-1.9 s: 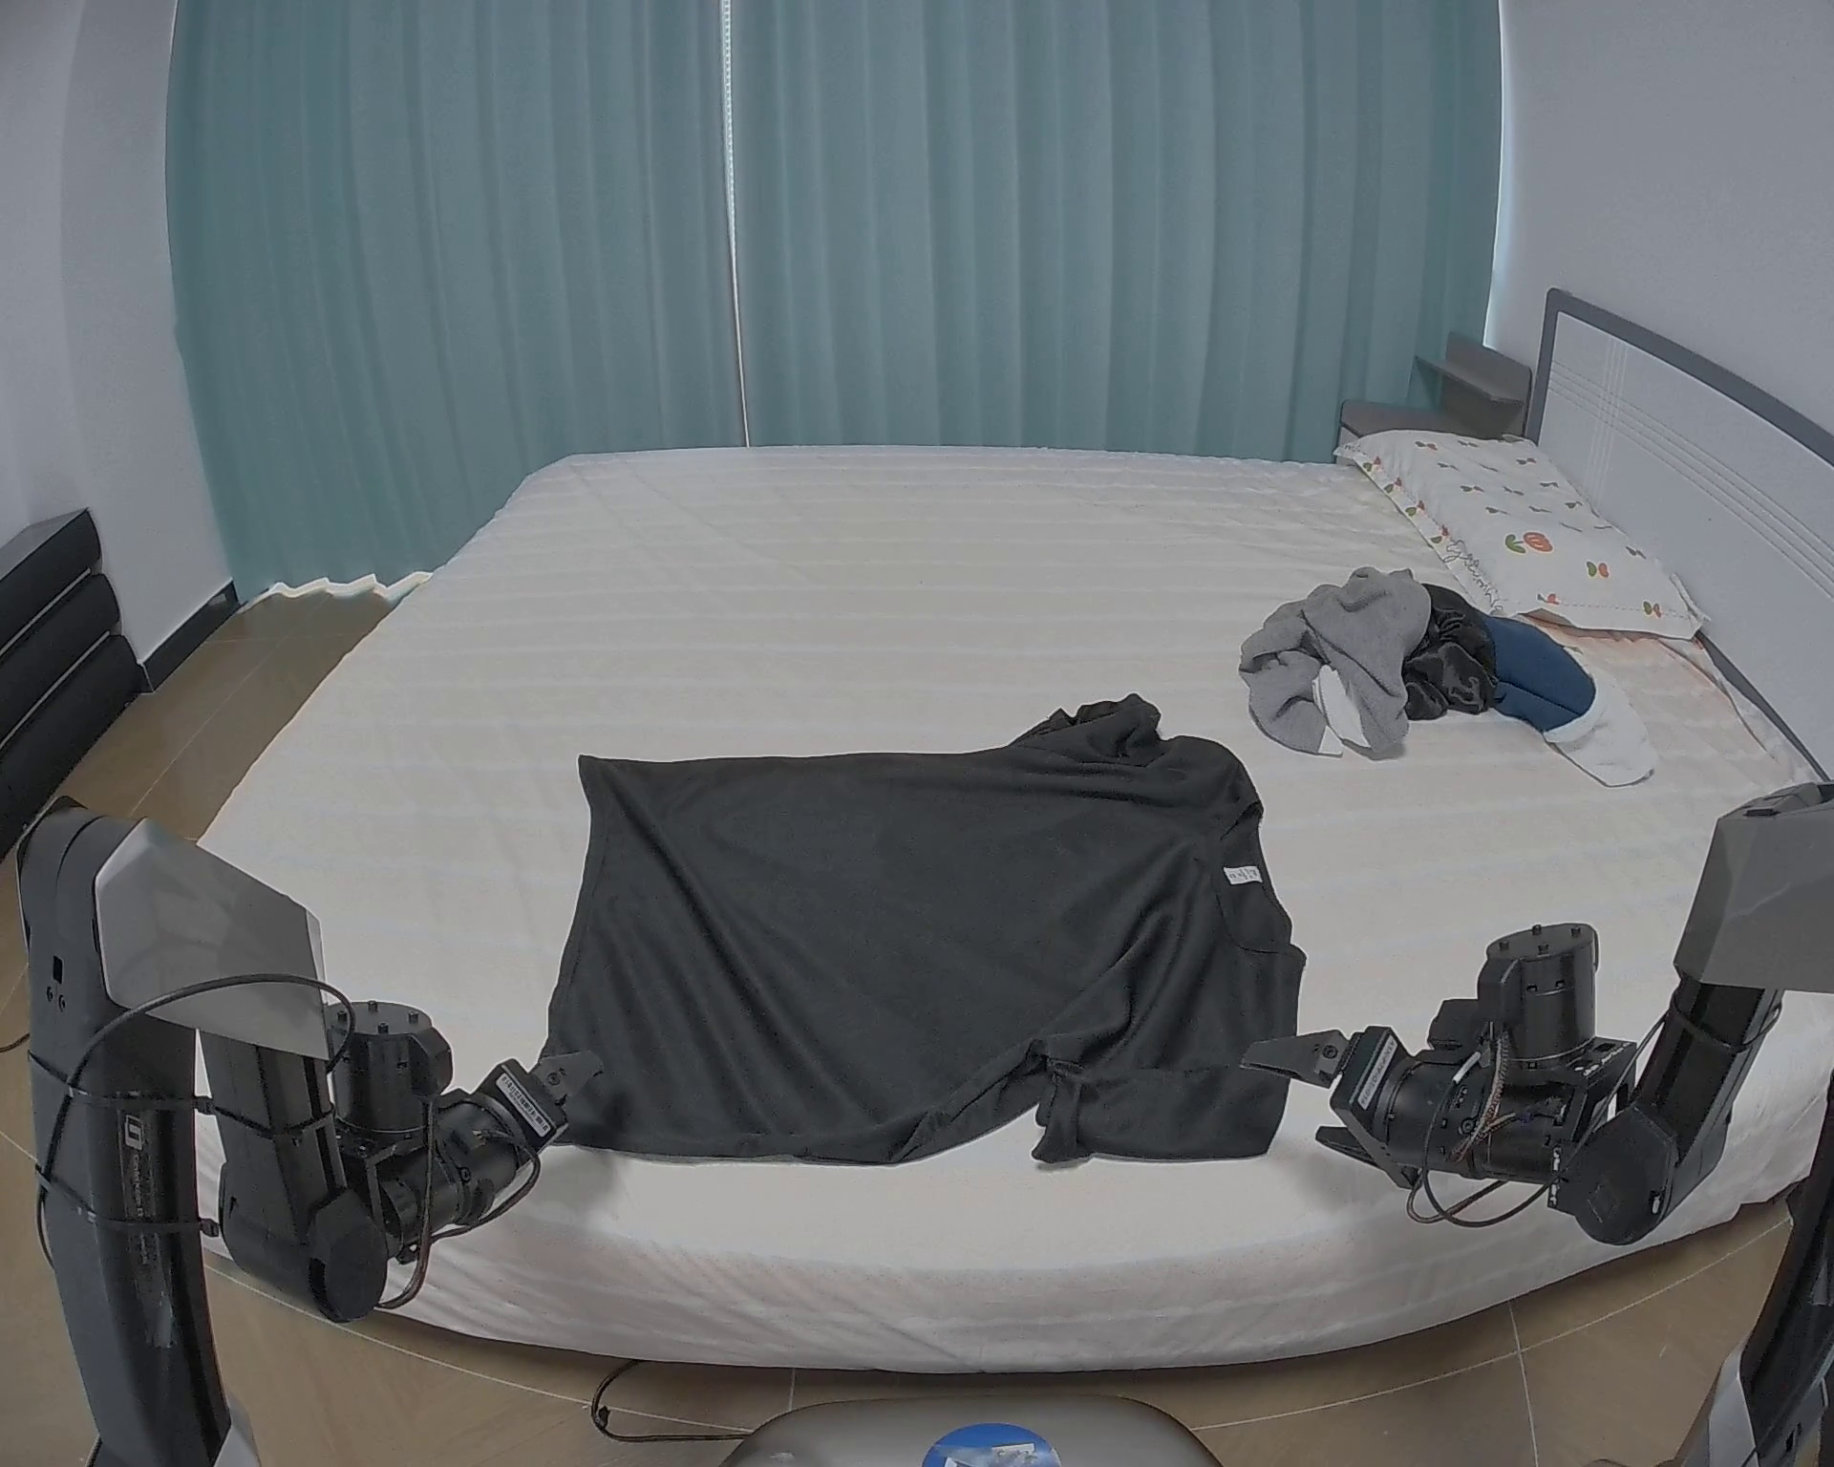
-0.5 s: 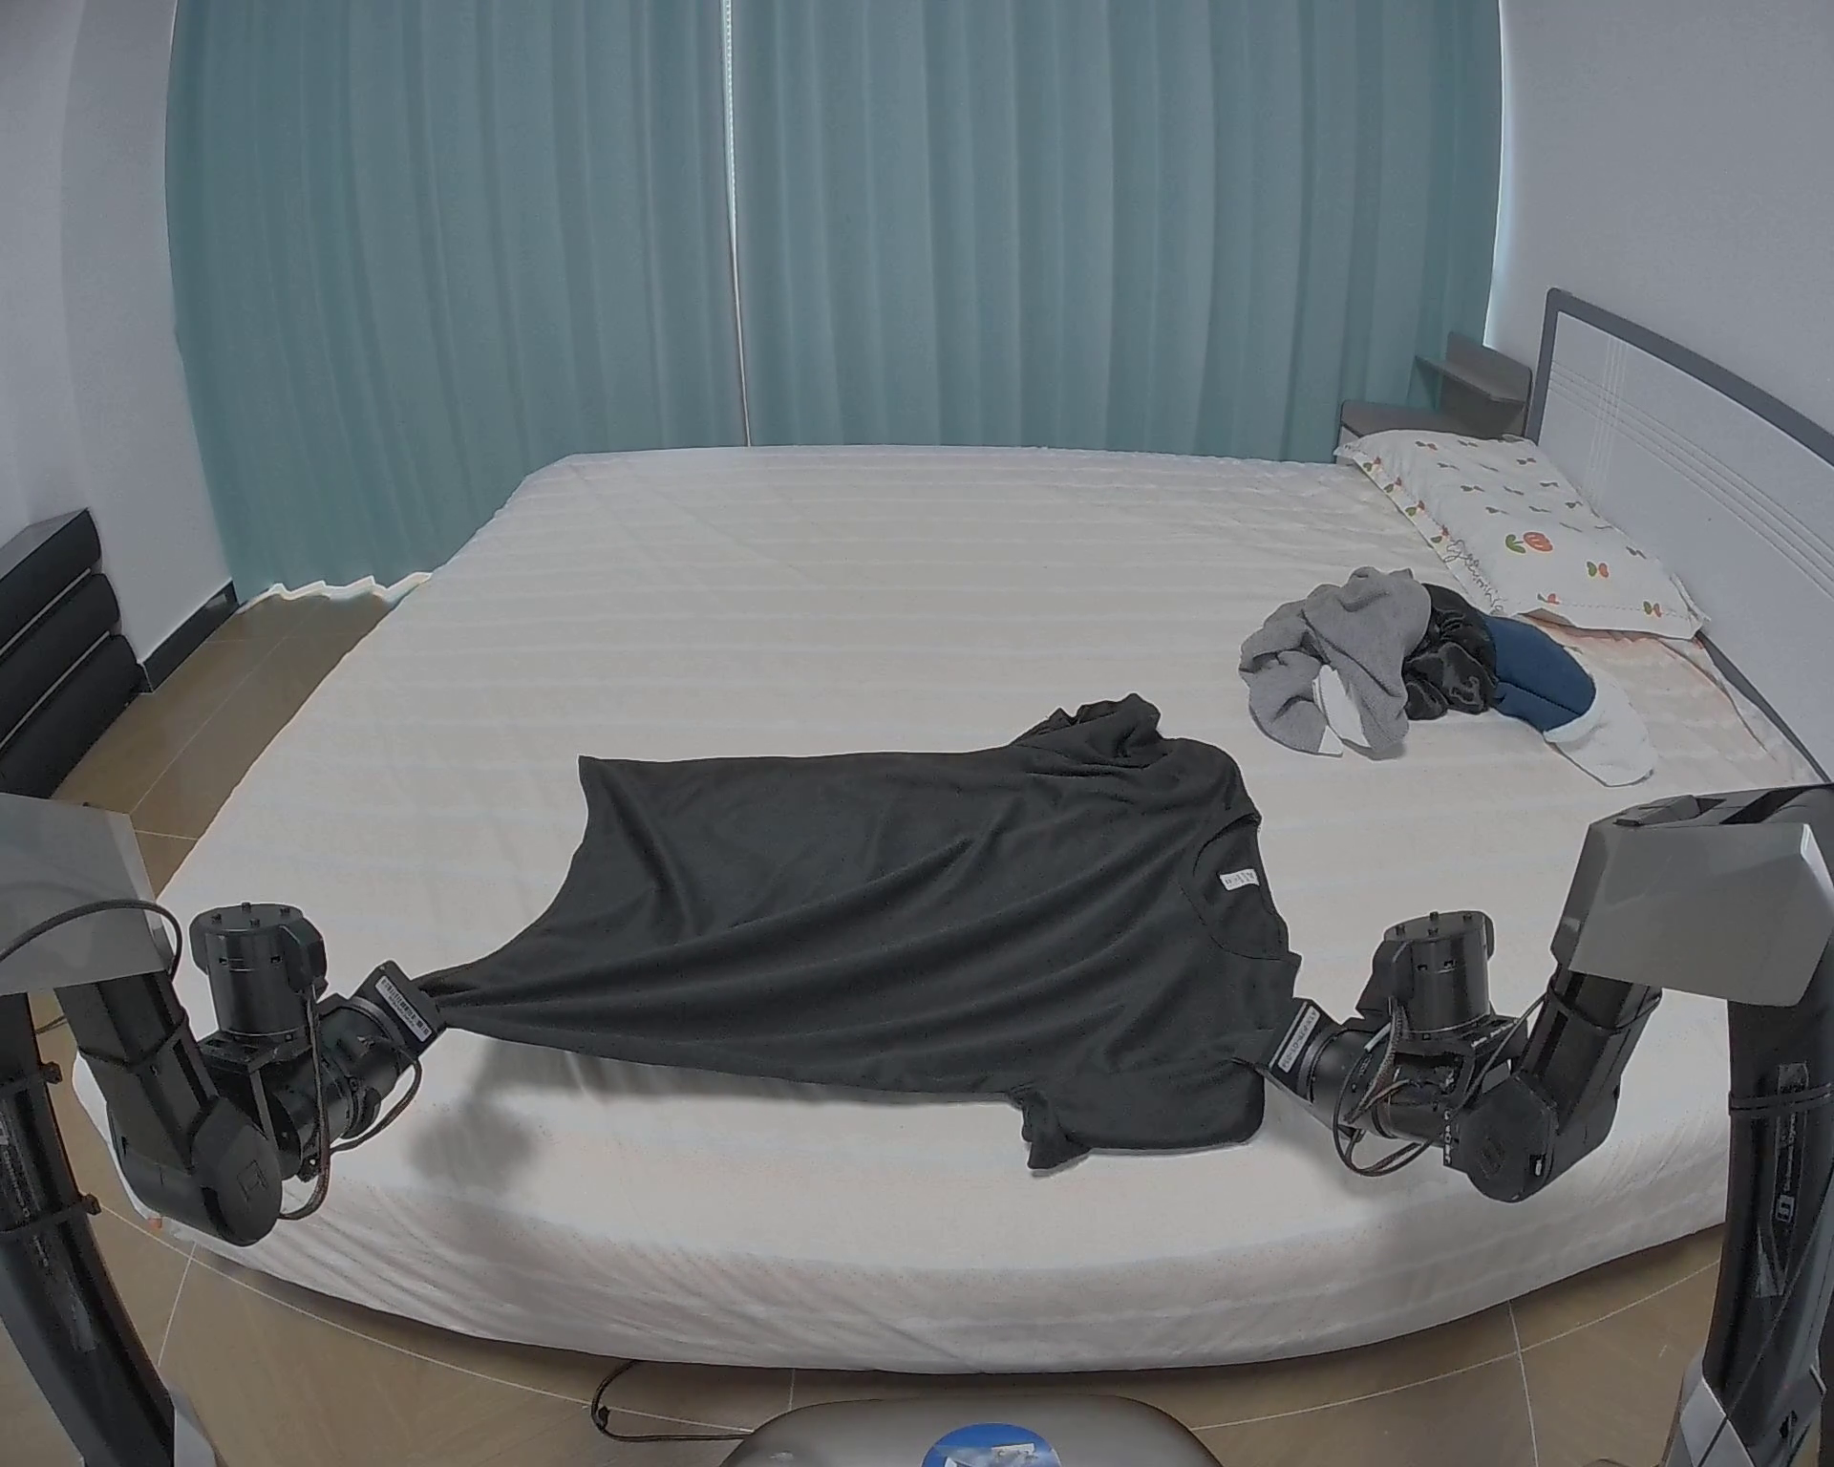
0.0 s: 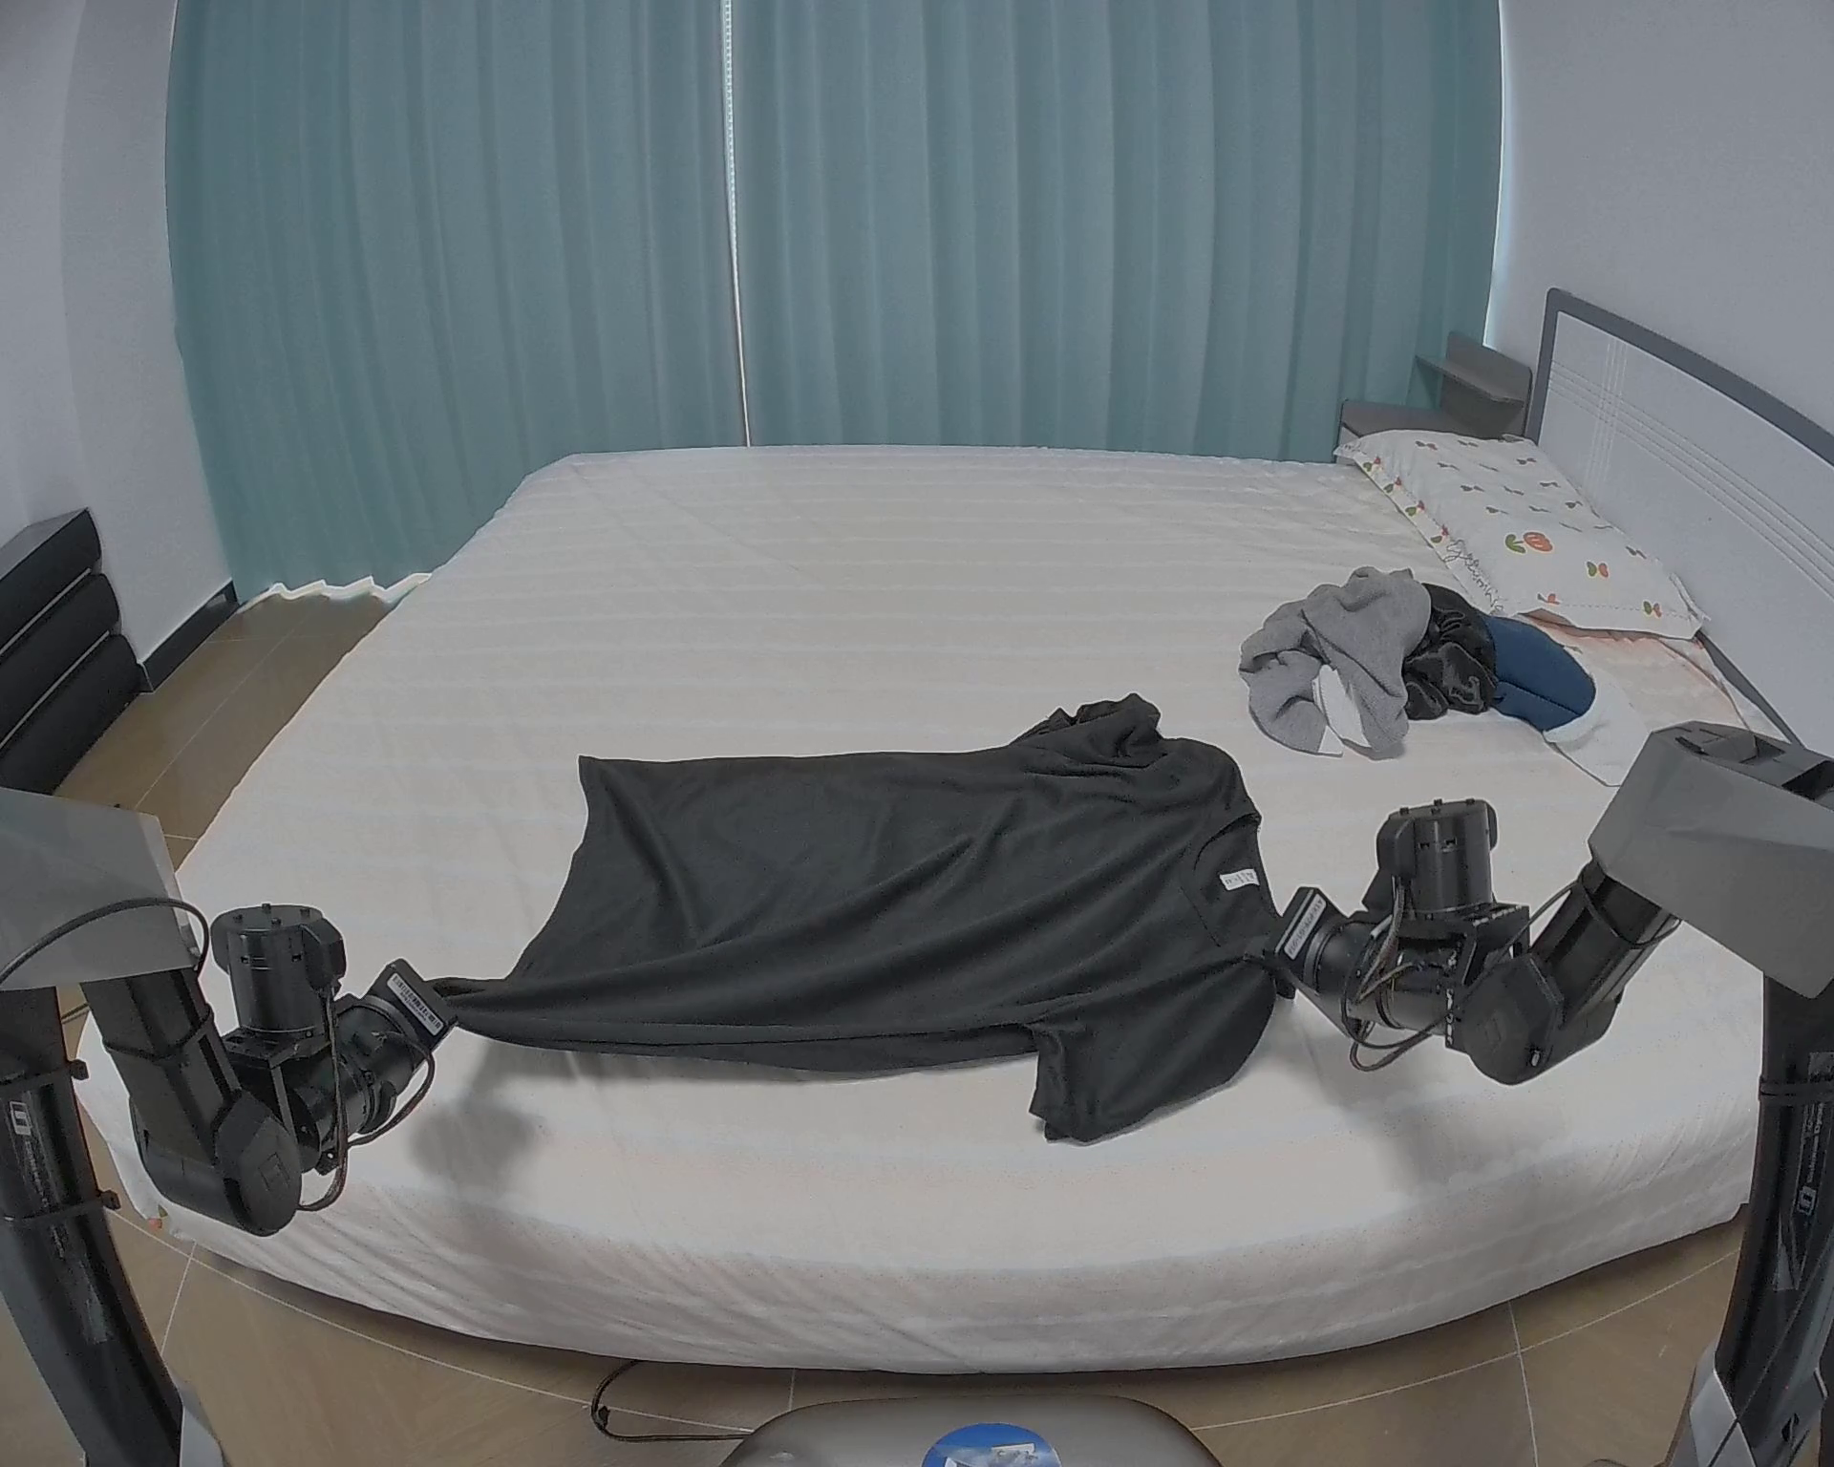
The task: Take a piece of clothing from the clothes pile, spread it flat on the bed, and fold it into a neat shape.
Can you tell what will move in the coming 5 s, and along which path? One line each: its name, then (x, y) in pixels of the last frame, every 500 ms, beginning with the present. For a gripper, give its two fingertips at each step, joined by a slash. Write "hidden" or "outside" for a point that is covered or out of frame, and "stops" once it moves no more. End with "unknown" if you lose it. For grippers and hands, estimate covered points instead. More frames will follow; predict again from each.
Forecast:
black T-shirt: (920, 914) (906, 906) (894, 900) (894, 900) (894, 900) (909, 914) (919, 948) (917, 987) (917, 994) (924, 993) (940, 991)
robot's left gripper: (435, 1010)/(439, 1006) (445, 1013)/(448, 1008) (450, 1025)/(453, 1020) (450, 1031)/(453, 1026) (450, 1031)/(453, 1026) (450, 1045)/(453, 1040) (436, 1101)/(442, 1098) (436, 1172)/(443, 1170) (398, 1177)/(502, 1137) (409, 1115)/(495, 1048) (400, 1101)/(484, 1031)
robot's right gripper: (1254, 924)/(1259, 929) (1221, 855)/(1225, 860) (1177, 833)/(1245, 904) (1174, 949)/(1244, 1017) (1136, 976)/(1188, 1018) (1199, 1012)/(1203, 1016) (1295, 1102)/(1299, 1105) (1325, 1217)/(1330, 1218) (1266, 1135)/(1356, 1171) (1270, 984)/(1324, 1078) (1276, 978)/(1328, 1075)

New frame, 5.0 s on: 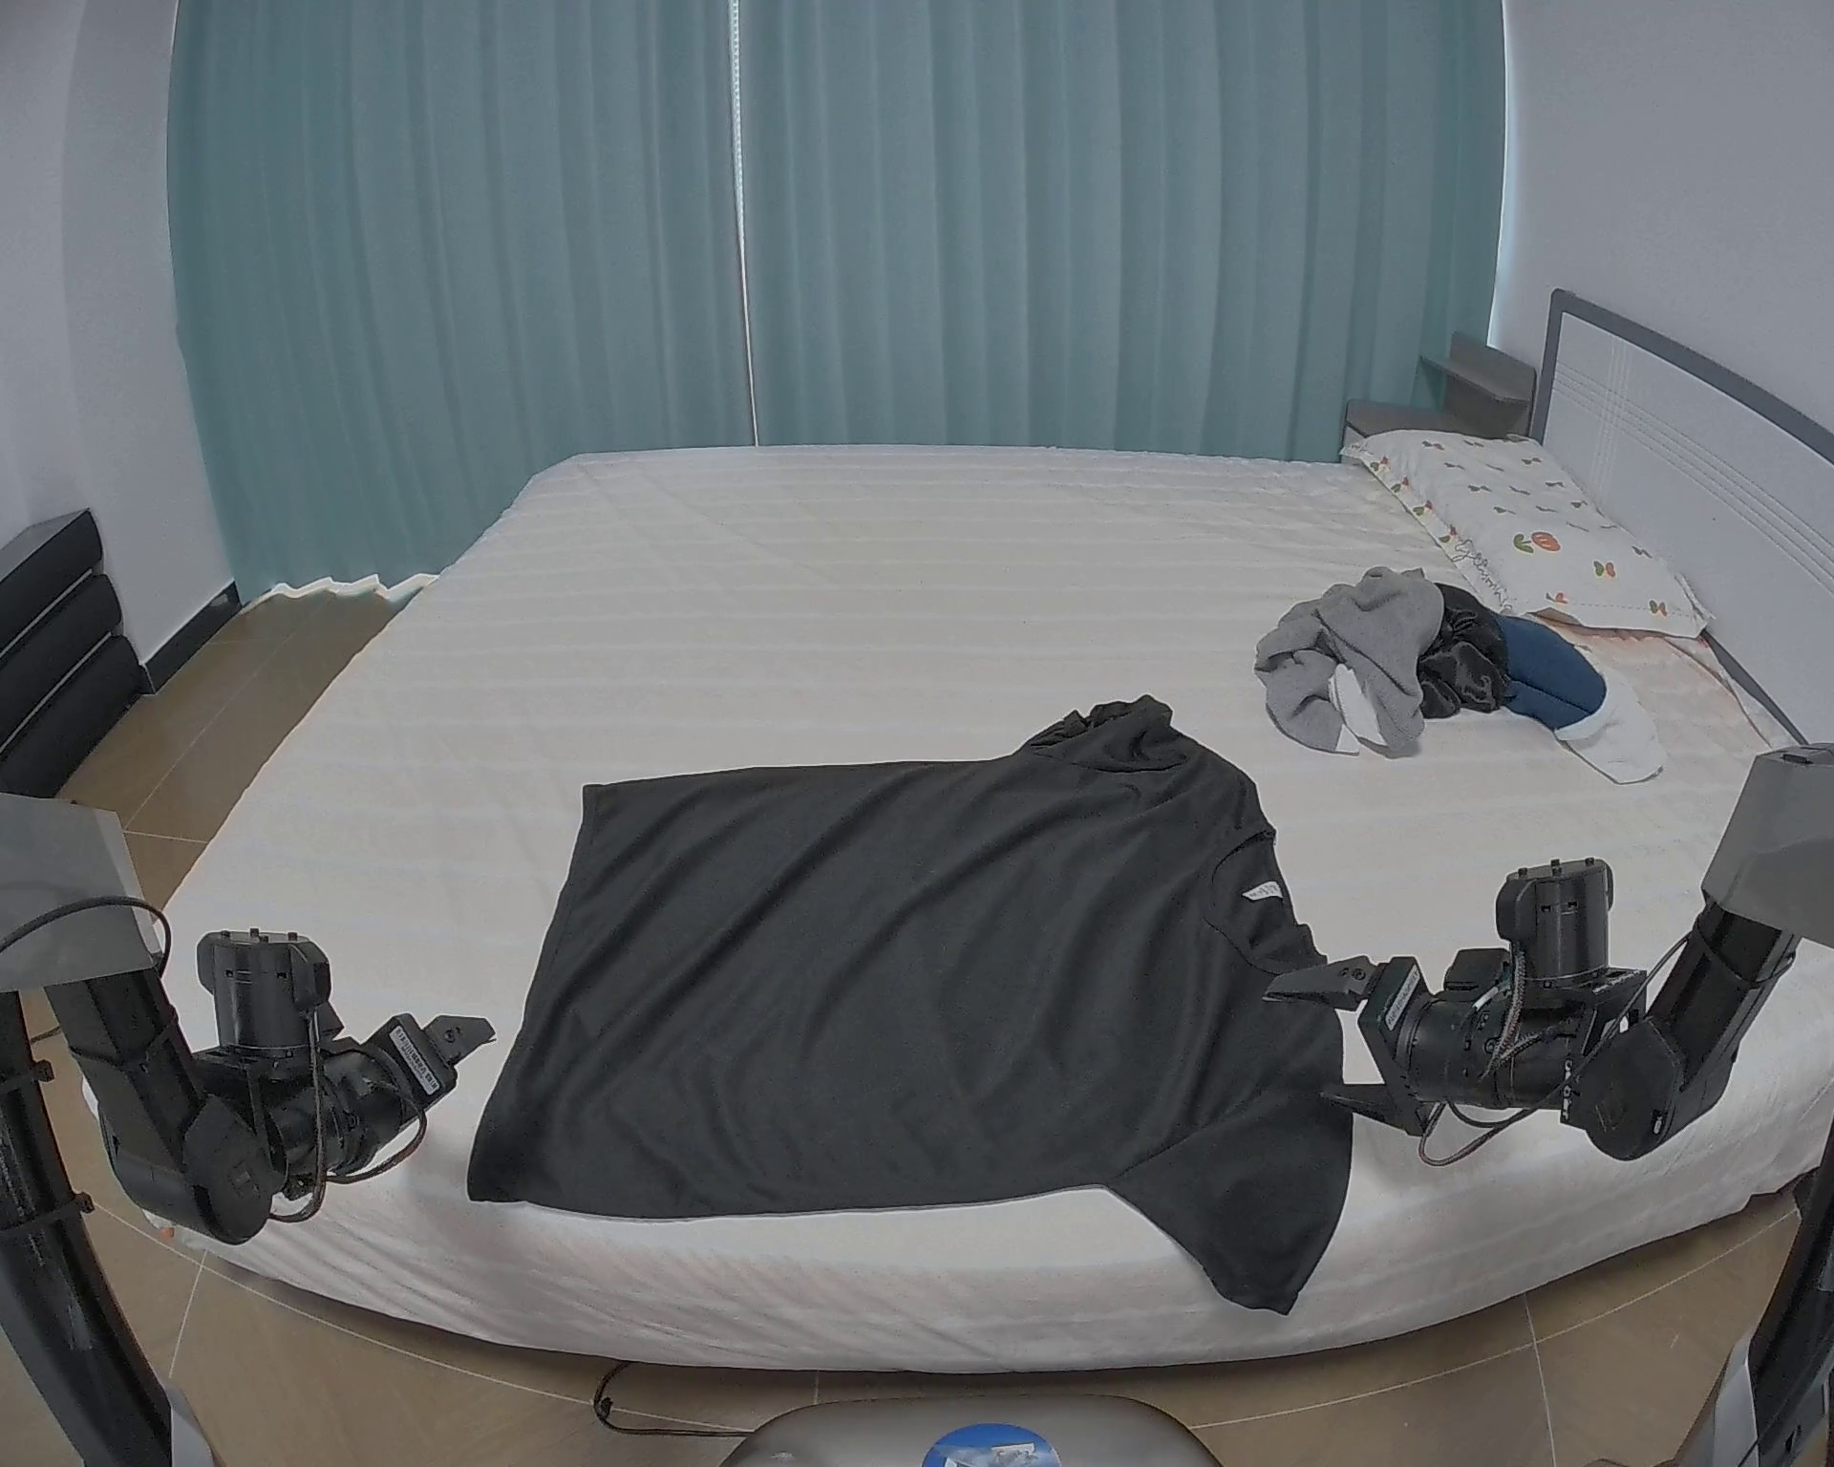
black T-shirt: (940, 991) (977, 1021) (1014, 1052) (1016, 1066) (1017, 1080) (1017, 1080) (1017, 1080) (1017, 1080) (1017, 1080) (1012, 1071) (997, 1063)
robot's left gripper: (400, 1101)/(484, 1031) (409, 1099)/(490, 1025) (423, 1095)/(502, 1017) (442, 1001)/(513, 913) (537, 859)/(606, 775) (633, 855)/(700, 781) (608, 852)/(671, 778) (625, 883)/(690, 812) (655, 852)/(661, 846) (614, 813)/(618, 809) (585, 805)/(588, 800)
robot's right gripper: (1276, 978)/(1328, 1075) (1294, 948)/(1342, 1048) (1293, 944)/(1341, 1044) (1291, 948)/(1339, 1048) (1287, 958)/(1336, 1057) (1270, 979)/(1322, 1076) (1263, 993)/(1317, 1088) (1256, 983)/(1309, 1078) (1252, 983)/(1306, 1077) (1267, 950)/(1317, 1043) (1405, 917)/(1458, 998)

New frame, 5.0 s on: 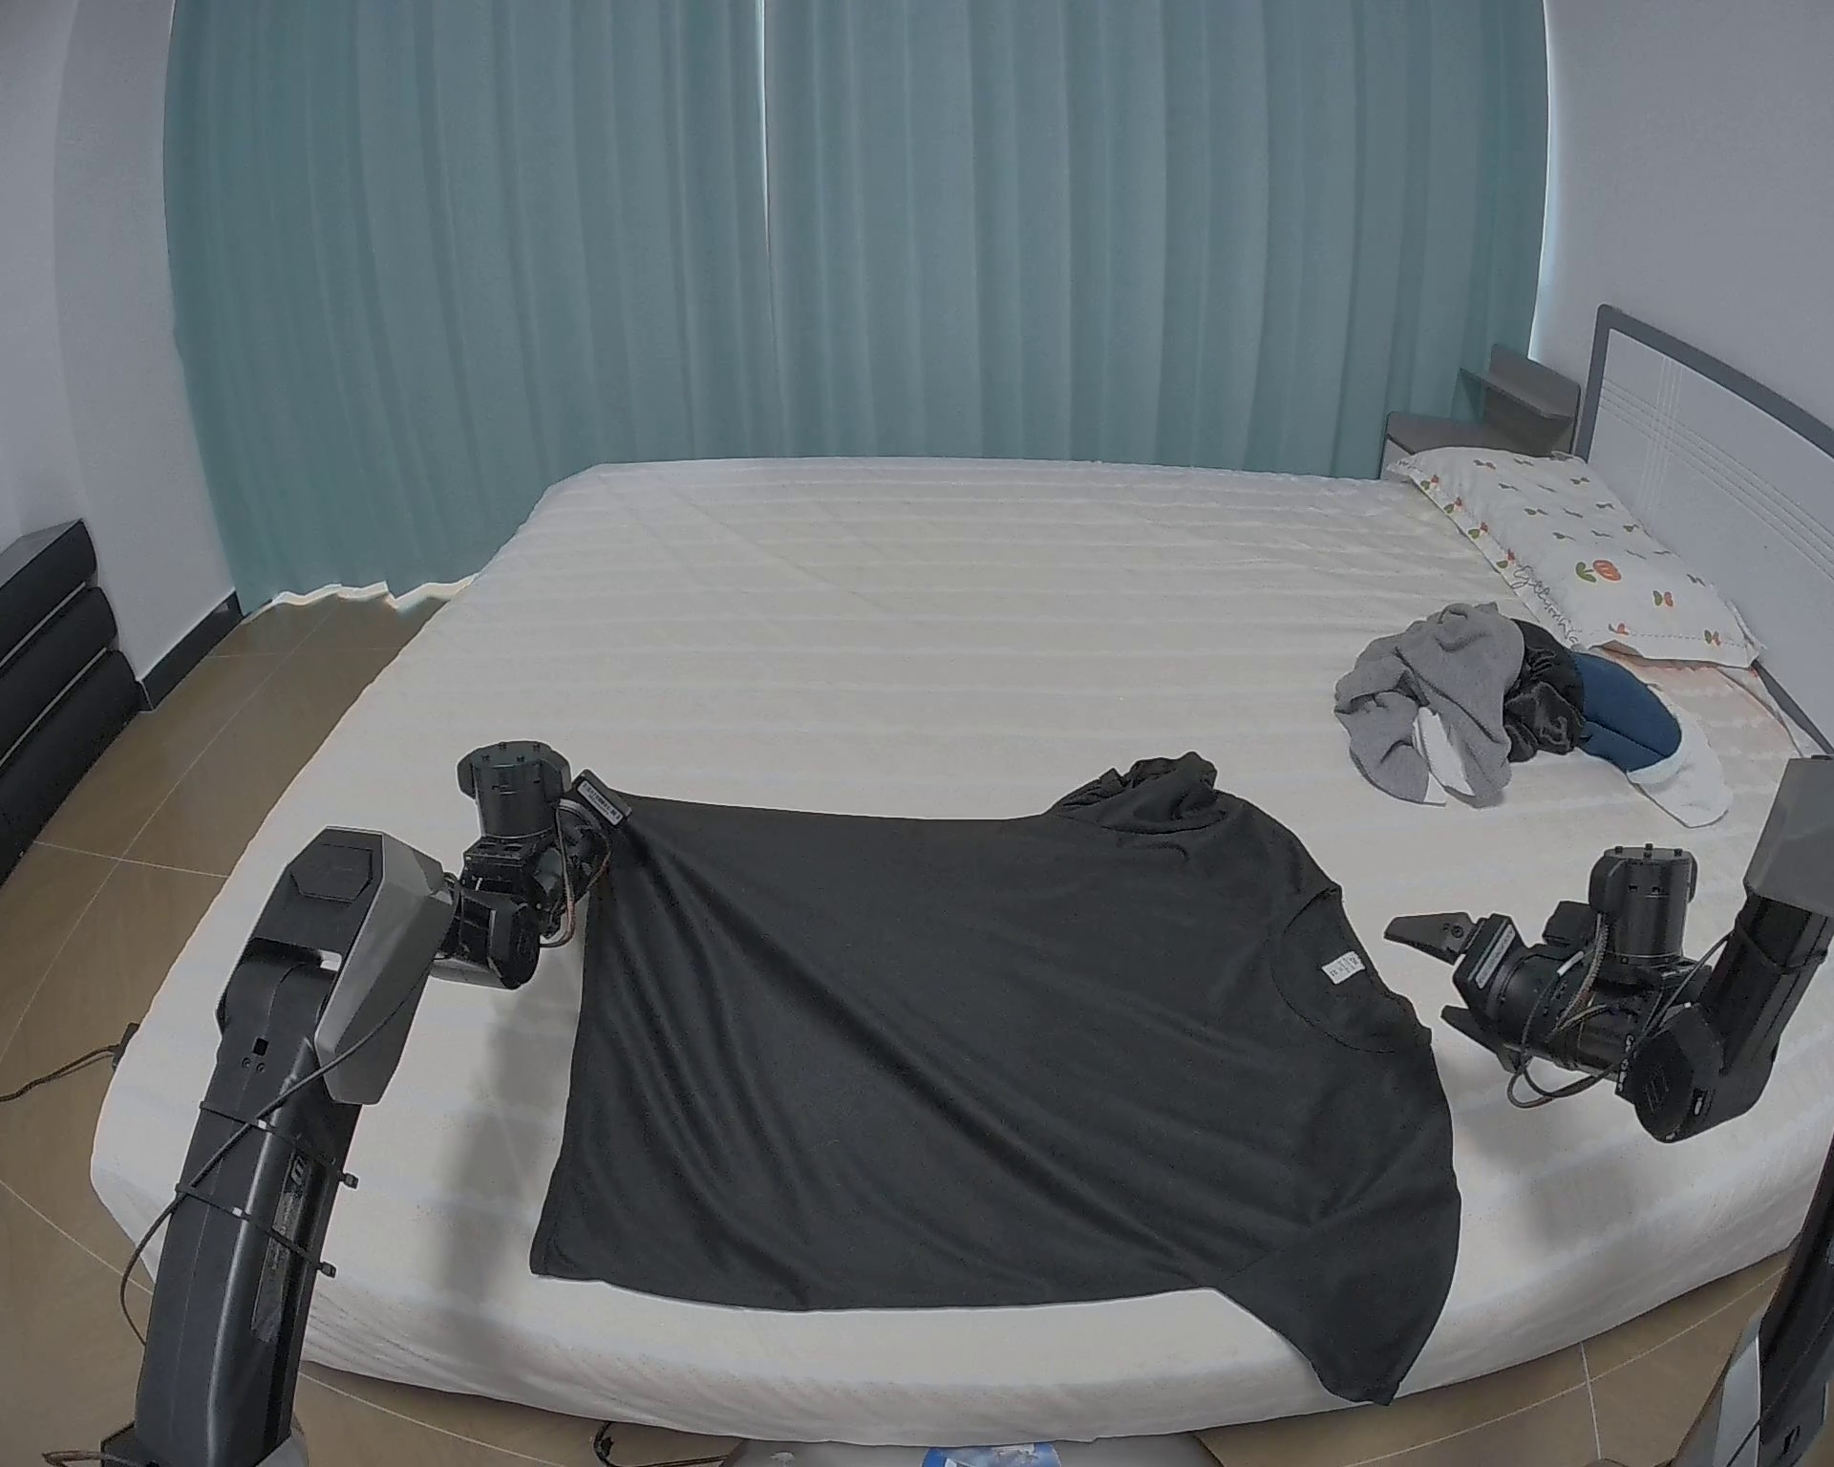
black T-shirt: (997, 1063) (989, 1057) (989, 1060) (990, 1044) (991, 1028) (991, 1011) (981, 992) (946, 983) (933, 992) (924, 997) (917, 998)
robot's left gripper: (585, 805)/(588, 800) (579, 804)/(583, 799) (558, 836)/(617, 769) (516, 869)/(571, 788) (508, 969)/(570, 880) (499, 1080)/(559, 982) (511, 1129)/(565, 1027) (517, 1155)/(585, 1064) (462, 1175)/(538, 1094) (498, 1157)/(522, 1132) (477, 1171)/(482, 1167)
robot's right gripper: (1405, 917)/(1458, 998) (1411, 986)/(1476, 1044) (1383, 1021)/(1450, 1076) (1381, 1024)/(1447, 1080) (1383, 1008)/(1442, 1073) (1395, 996)/(1447, 1068) stops

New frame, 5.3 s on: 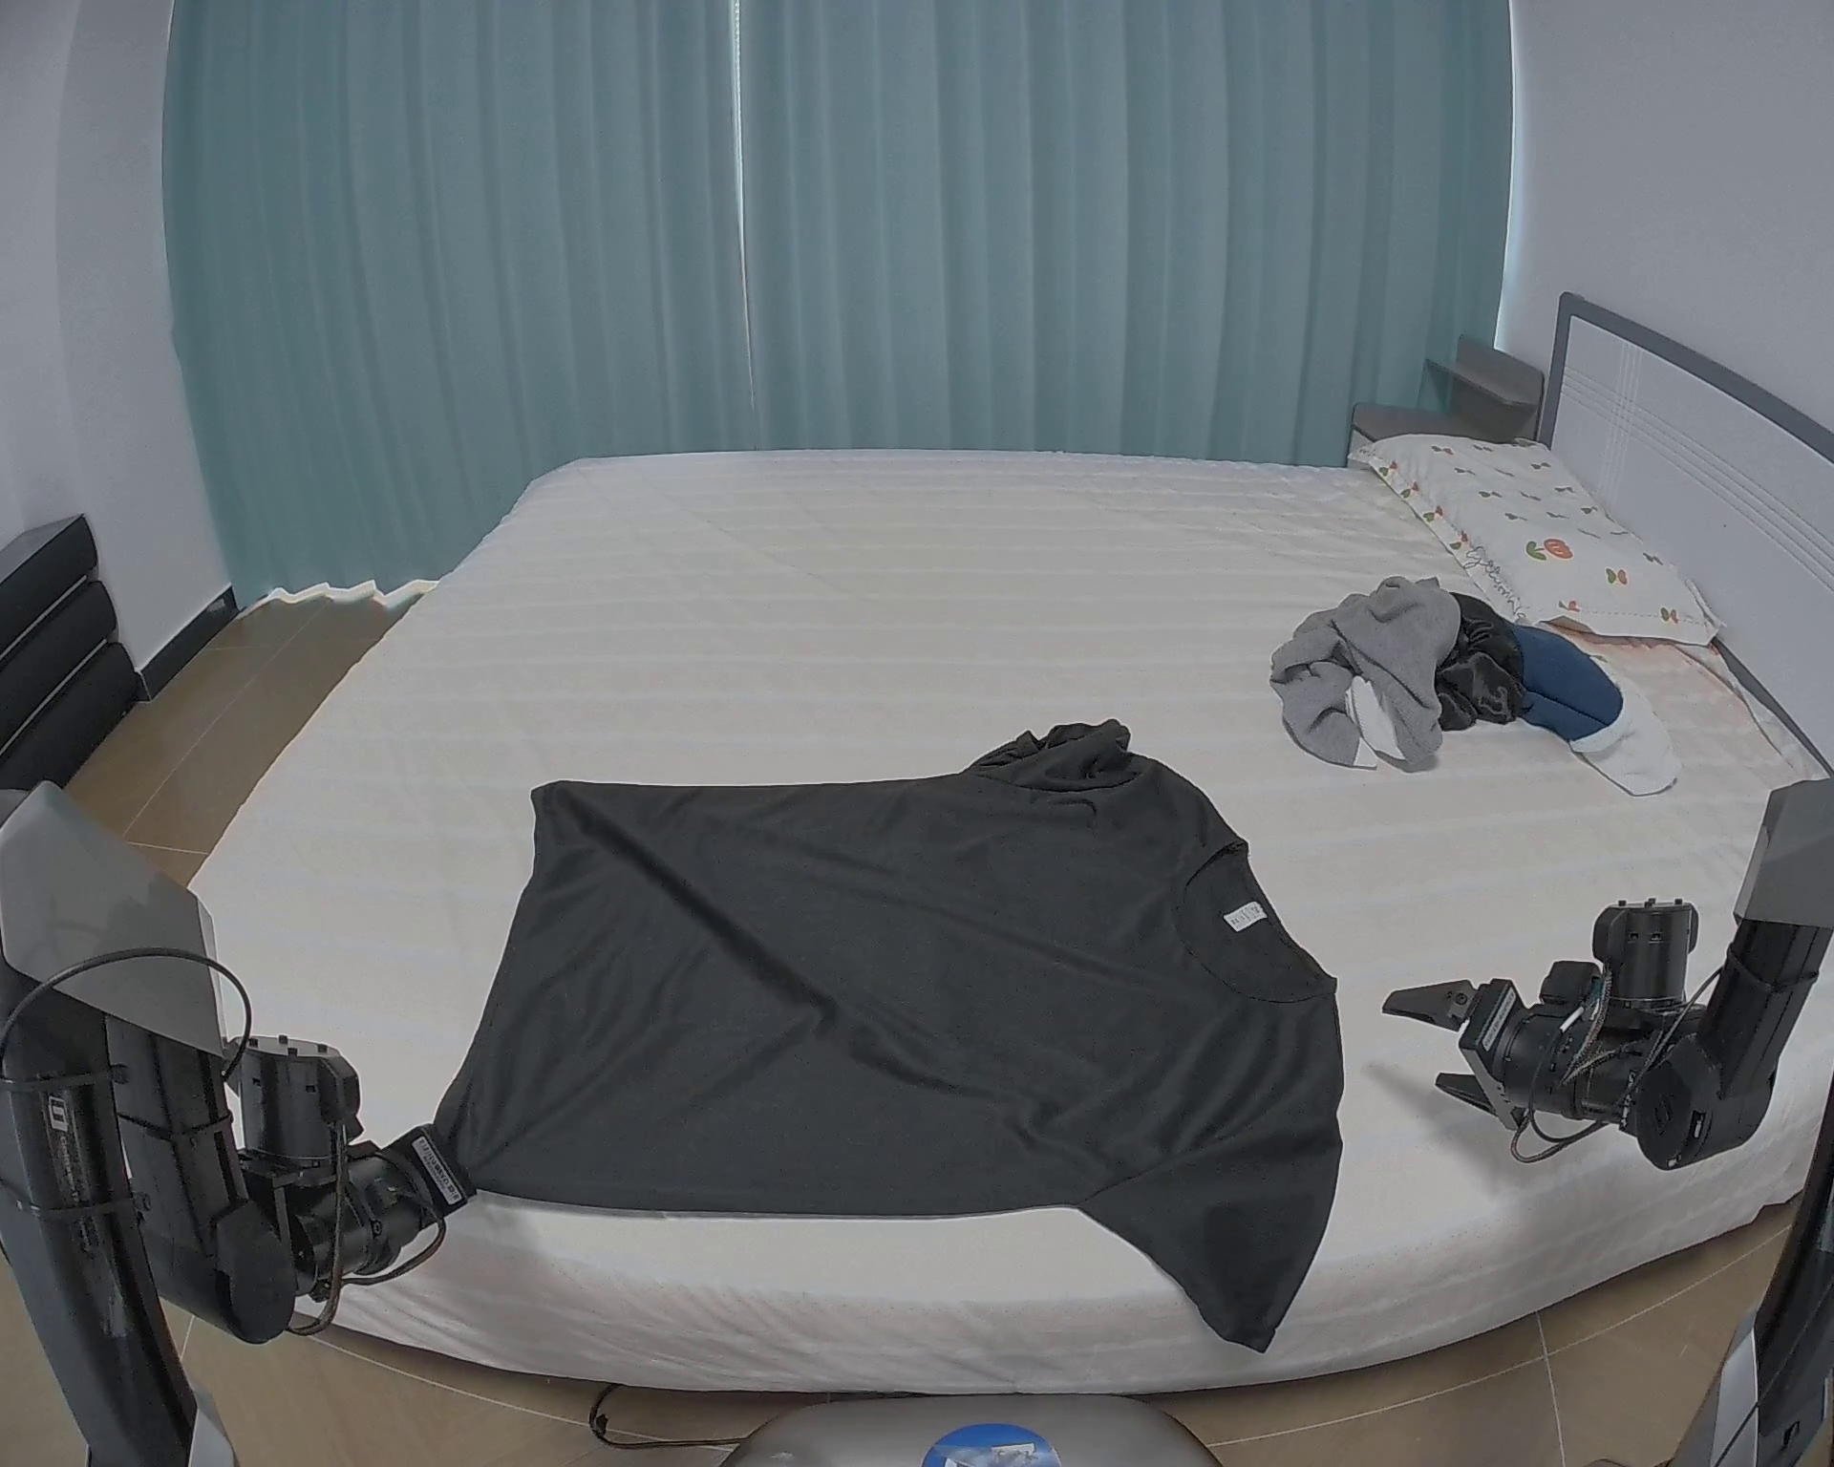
robot's left gripper: (445, 1173)/(451, 1170) (433, 1206)/(439, 1204) (433, 1207)/(439, 1205) (434, 1206)/(440, 1203) (433, 1204)/(439, 1202) (434, 1204)/(440, 1202) (437, 1205)/(443, 1203) (431, 1185)/(437, 1183) stops
robot's right gripper: (1393, 992)/(1443, 1067) (1339, 1018)/(1396, 1087) (1282, 1037)/(1348, 1099) (1284, 1007)/(1348, 1071) (1288, 989)/(1349, 1056) (1282, 993)/(1341, 1063) (1303, 1039)/(1324, 1060) (1317, 963)/(1320, 967) (1279, 912)/(1300, 934) (1272, 945)/(1333, 1013) (1234, 1078)/(1305, 1119)

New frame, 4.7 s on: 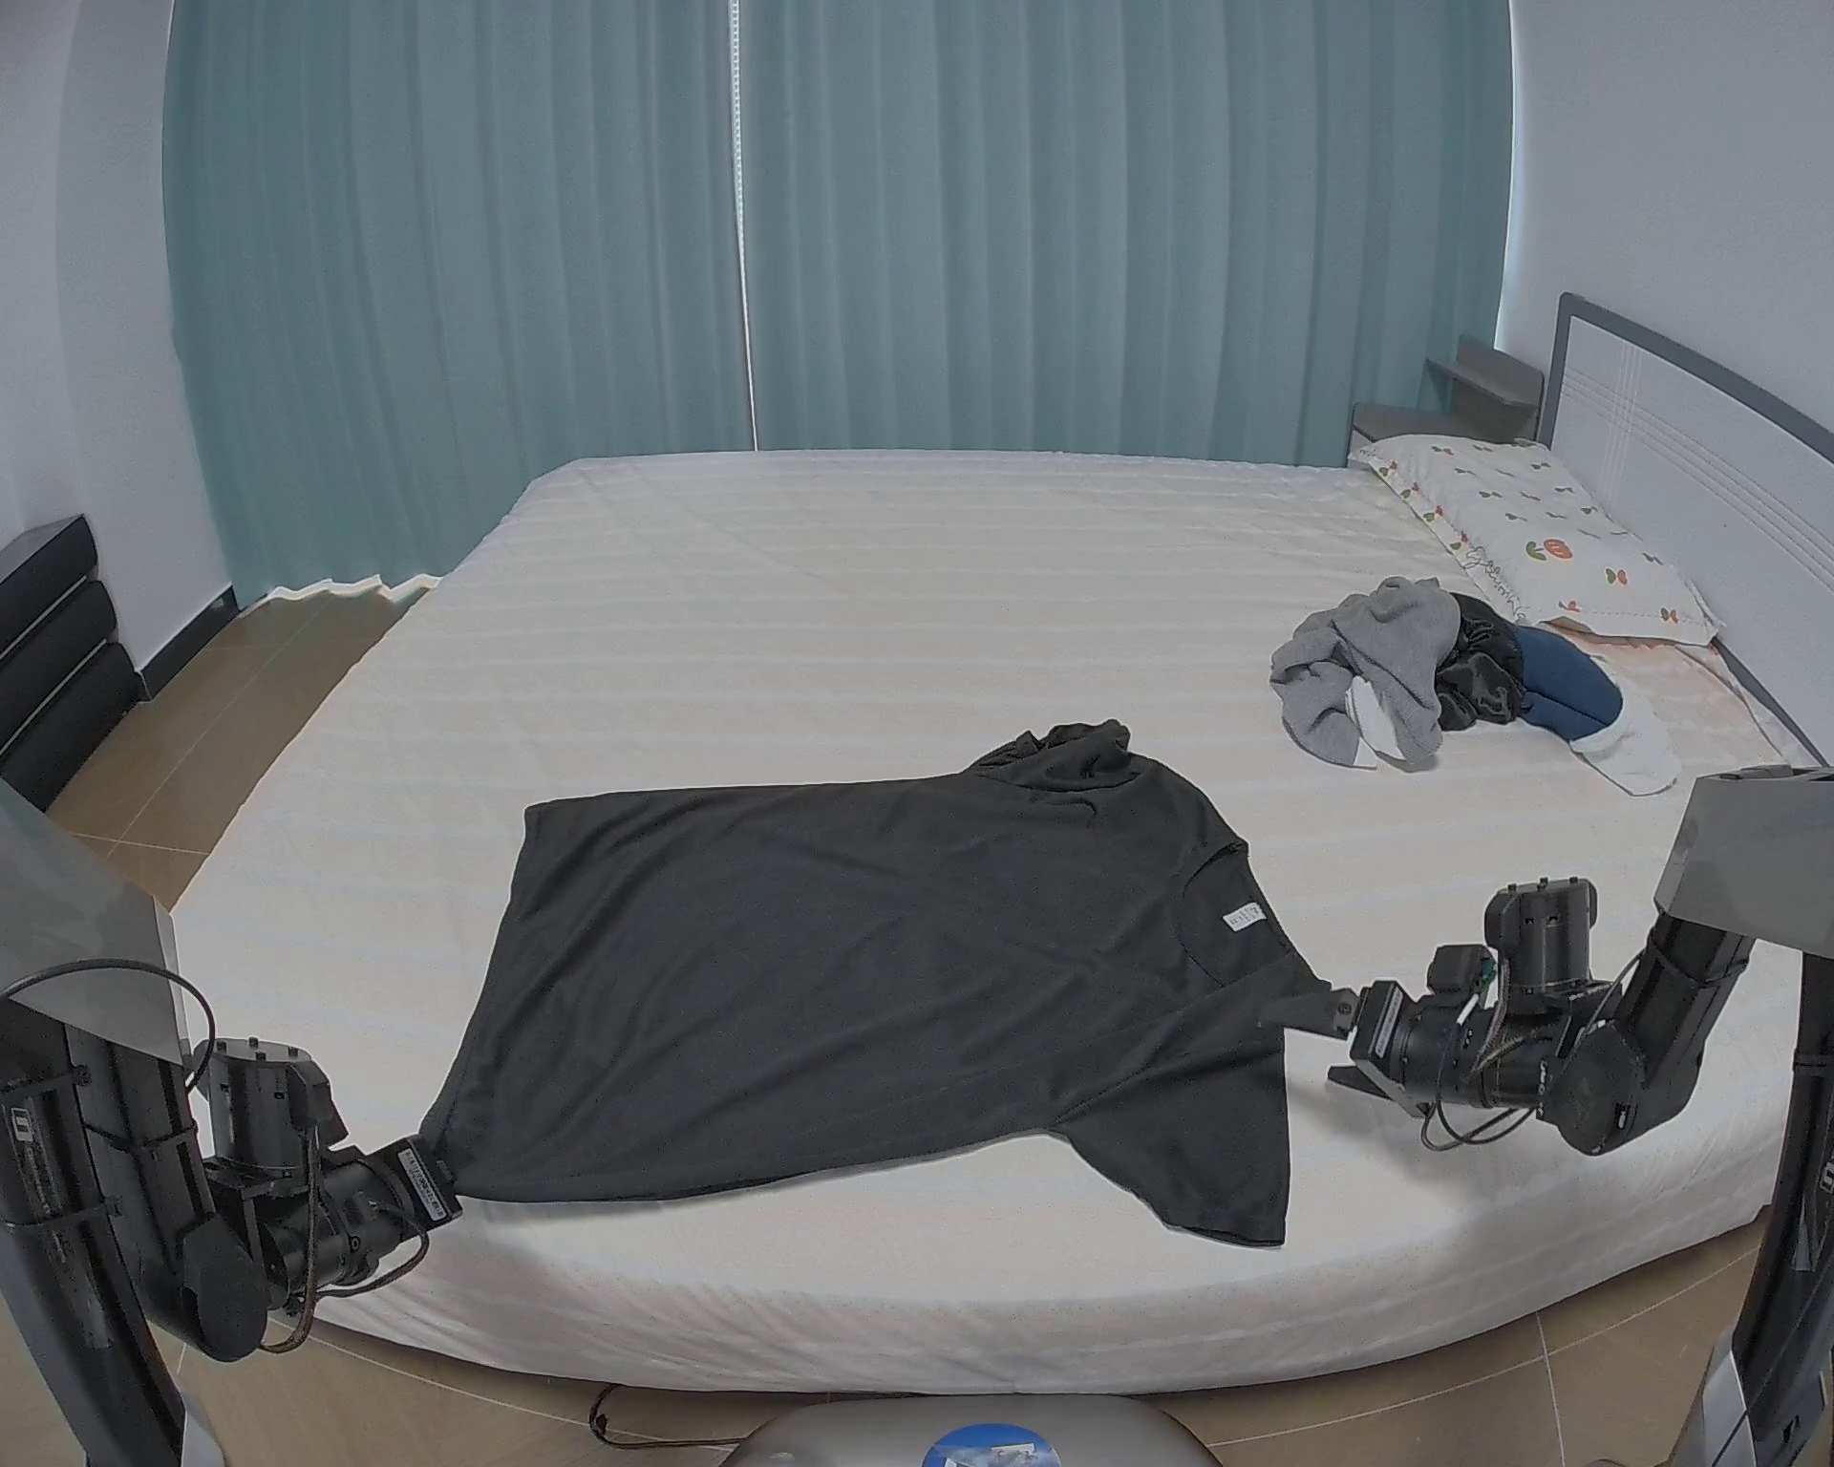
black T-shirt: (891, 977) (891, 977) (897, 983) (906, 994) (901, 1009) (899, 1034) (897, 1064) (895, 1100) (896, 1094) (892, 1049) (890, 1023)
robot's left gripper: (436, 1174)/(441, 1172) (435, 1174)/(441, 1171) (436, 1175)/(442, 1172) (425, 1159)/(431, 1157) (393, 1151)/(399, 1149) (397, 1208)/(403, 1207) (388, 1252)/(395, 1252) (378, 1300)/(385, 1301) (362, 1264)/(369, 1265) (358, 1126)/(365, 1125) (362, 1079)/(369, 1077)
robot's right gripper: (1266, 1019)/(1333, 1072) (1214, 1093)/(1287, 1130) (1277, 1121)/(1281, 1123) (1317, 1168)/(1321, 1170) (1350, 1205)/(1354, 1207) (1358, 1259)/(1362, 1260) (1367, 1307)/(1371, 1307) (1387, 1336)/(1391, 1336) (1396, 1302)/(1400, 1302) (1369, 1084)/(1373, 1086) (1360, 1034)/(1363, 1036)

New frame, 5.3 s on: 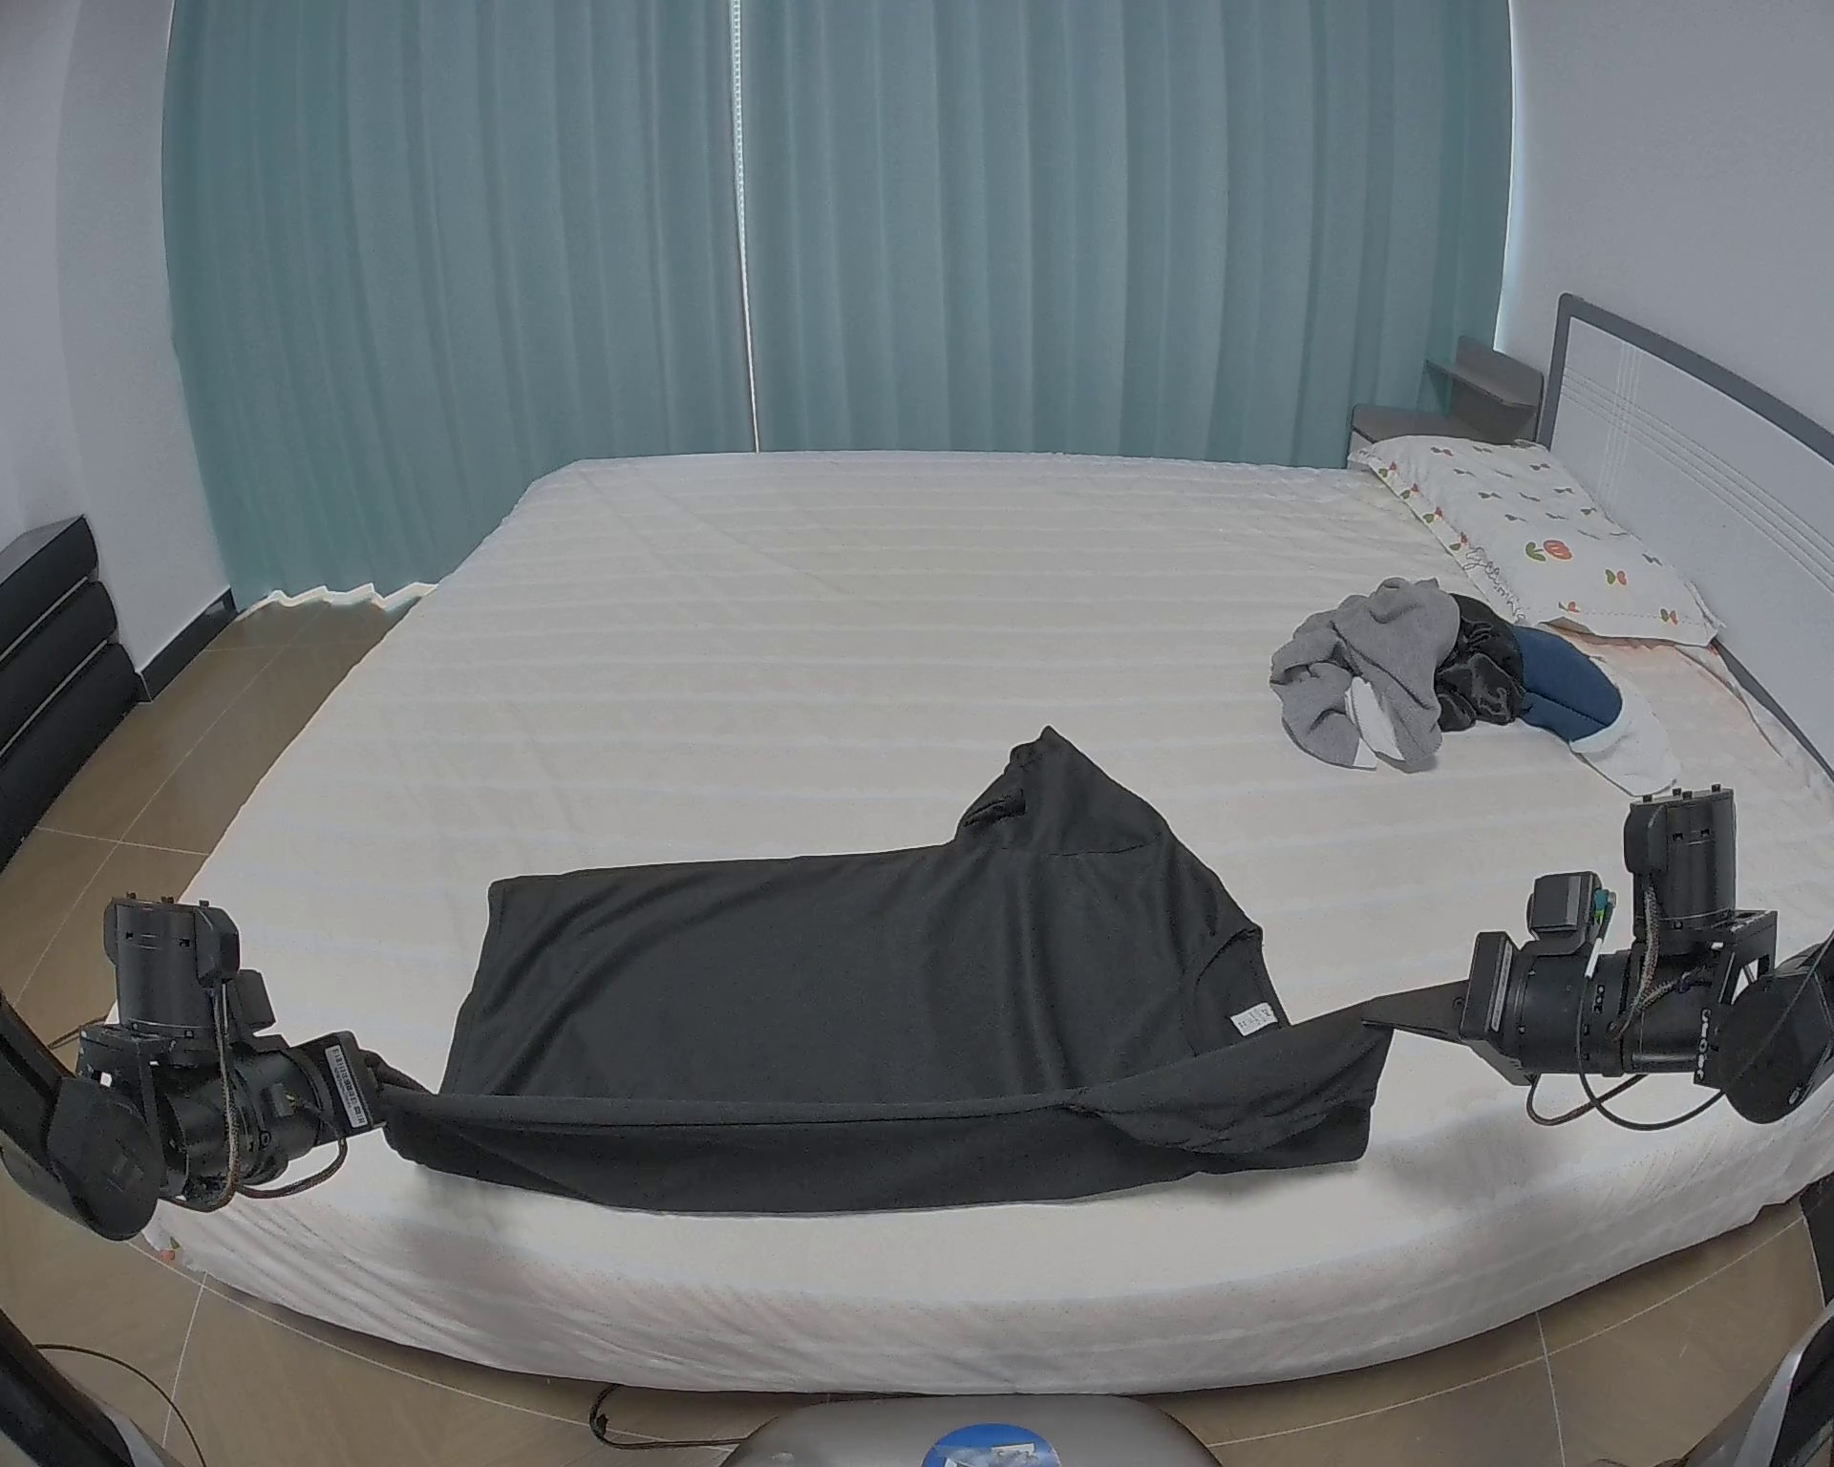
robot's left gripper: (363, 1089)/(370, 1087) (371, 1091)/(377, 1089) (405, 1065)/(411, 1063) (445, 1051)/(452, 1049) (425, 1057)/(522, 1012) (413, 1061)/(494, 979) (461, 1110)/(520, 1005) (470, 1121)/(526, 1015) stops
robot's right gripper: (1377, 995)/(1381, 997) (1385, 1017)/(1388, 1020) (1346, 989)/(1350, 992) (1305, 982)/(1308, 985) (1260, 954)/(1326, 1014) (1247, 962)/(1310, 1064) (1188, 980)/(1253, 1086) (1163, 988)/(1225, 1096) (1196, 1033)/(1203, 1045) (1217, 1064)/(1223, 1072) (1227, 971)/(1296, 1073)

